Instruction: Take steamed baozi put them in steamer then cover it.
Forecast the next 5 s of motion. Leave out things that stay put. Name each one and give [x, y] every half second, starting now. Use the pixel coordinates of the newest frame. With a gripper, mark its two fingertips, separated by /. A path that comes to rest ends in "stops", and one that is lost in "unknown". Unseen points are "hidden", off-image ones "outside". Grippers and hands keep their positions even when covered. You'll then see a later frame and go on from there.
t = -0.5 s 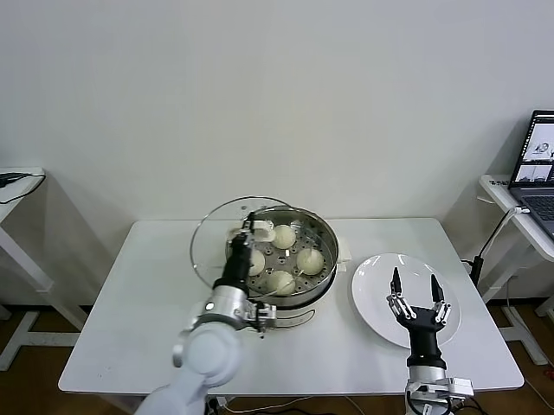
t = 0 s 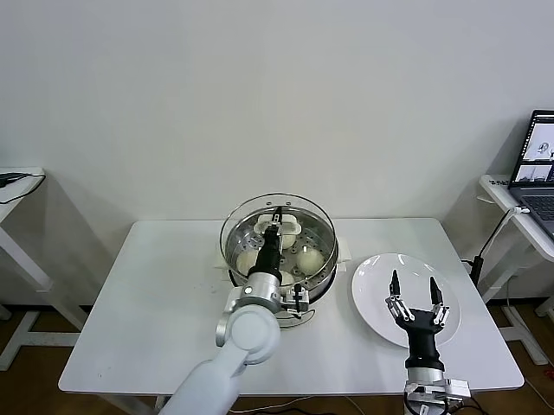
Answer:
robot's left gripper: [280, 208]/[280, 212] [287, 211]/[287, 215] [284, 214]/[284, 218] [284, 217]/[284, 221] [284, 220]/[284, 223] [284, 222]/[284, 233] [265, 219]/[270, 242] [176, 217]/[215, 235] [137, 243]/[182, 251] [131, 257]/[175, 264] [136, 264]/[179, 272]
robot's right gripper: [436, 281]/[399, 273] [433, 282]/[396, 275] [432, 281]/[395, 274] [430, 280]/[393, 274] [429, 280]/[392, 274] [425, 280]/[389, 275] [421, 278]/[385, 273] [417, 273]/[380, 269] [418, 269]/[380, 266] [416, 269]/[377, 267] [415, 272]/[376, 271]

